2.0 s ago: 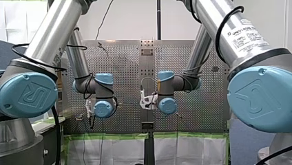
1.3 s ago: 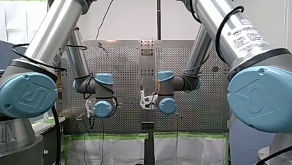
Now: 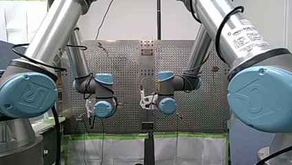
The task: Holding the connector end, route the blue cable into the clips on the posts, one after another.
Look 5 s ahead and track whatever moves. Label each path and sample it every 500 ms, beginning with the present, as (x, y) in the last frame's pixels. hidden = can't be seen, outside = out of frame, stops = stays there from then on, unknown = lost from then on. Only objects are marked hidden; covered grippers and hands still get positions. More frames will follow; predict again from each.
blue cable: (103, 126) (103, 126) (103, 126) (103, 126) (103, 126) (103, 127) (102, 128) (101, 130) (100, 128) (100, 122) (99, 116)
robot's left gripper: (115, 101) (115, 101) (115, 101) (115, 101) (115, 101) (115, 101) (115, 101) (113, 107) (112, 108) (112, 101) (109, 91)
robot's right gripper: (156, 98) (156, 98) (156, 98) (156, 98) (156, 98) (155, 103) (155, 109) (155, 110) (155, 109) (157, 99) (149, 80)

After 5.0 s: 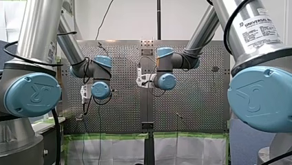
blue cable: (99, 116) (99, 110) (96, 105) (95, 100) (96, 97) (95, 96) (90, 94) (85, 93) stops
robot's left gripper: (109, 91) (109, 77) (106, 66) (105, 59) (102, 51) (100, 47) (96, 44) (92, 42) (91, 42) (91, 45) (90, 46)
robot's right gripper: (149, 80) (146, 74) (143, 70) (140, 57) (138, 53) (136, 46) (131, 46) (125, 37) (123, 38) (124, 43) (124, 43)

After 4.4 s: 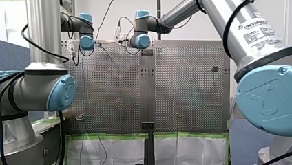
blue cable: (85, 93) (84, 93) (83, 93) (83, 93) (85, 93) (87, 93) (87, 92) (86, 92) (92, 93) (95, 93) (95, 92)
robot's left gripper: (90, 44) (90, 46) (90, 45) (92, 47) (94, 47) (94, 47) (93, 48) (91, 49) (93, 55) (93, 55) (94, 46)
robot's right gripper: (124, 41) (124, 43) (126, 44) (126, 45) (129, 42) (133, 46) stops

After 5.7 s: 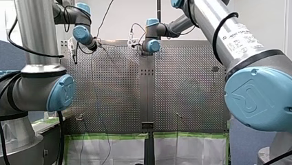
robot's left gripper: (95, 45) (98, 46) (99, 42) (97, 42) (98, 41) (101, 41) (106, 39) (108, 43) stops

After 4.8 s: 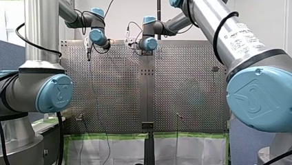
blue cable: (94, 92) (94, 92) (94, 92) (91, 93) (90, 93) (90, 92) (89, 89) (87, 85) (86, 79) (86, 75) (87, 71)
robot's left gripper: (109, 44) (108, 44) (108, 44) (113, 52) (117, 55) (120, 61) (125, 69) (129, 76) (136, 87) (139, 90) (143, 101)
robot's right gripper: (132, 44) (132, 44) (133, 45) (134, 51) (137, 59) (142, 67) (148, 76) (152, 85) (156, 93) (161, 100) (167, 109)

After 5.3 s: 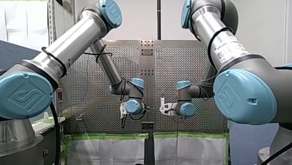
blue cable: (88, 67) (93, 57) (102, 51) (106, 53) (108, 54) (109, 55) (109, 56) (111, 57) (112, 58) (113, 60) (113, 61)
robot's left gripper: (145, 108) (147, 116) (153, 124) (164, 117) (169, 123) (173, 119) (174, 122) (177, 123) (175, 123) (176, 126) (176, 123)
robot's right gripper: (171, 109) (181, 112) (186, 121) (188, 120) (189, 120) (191, 122) (194, 121) (198, 124) (200, 126) (197, 123) (198, 123)

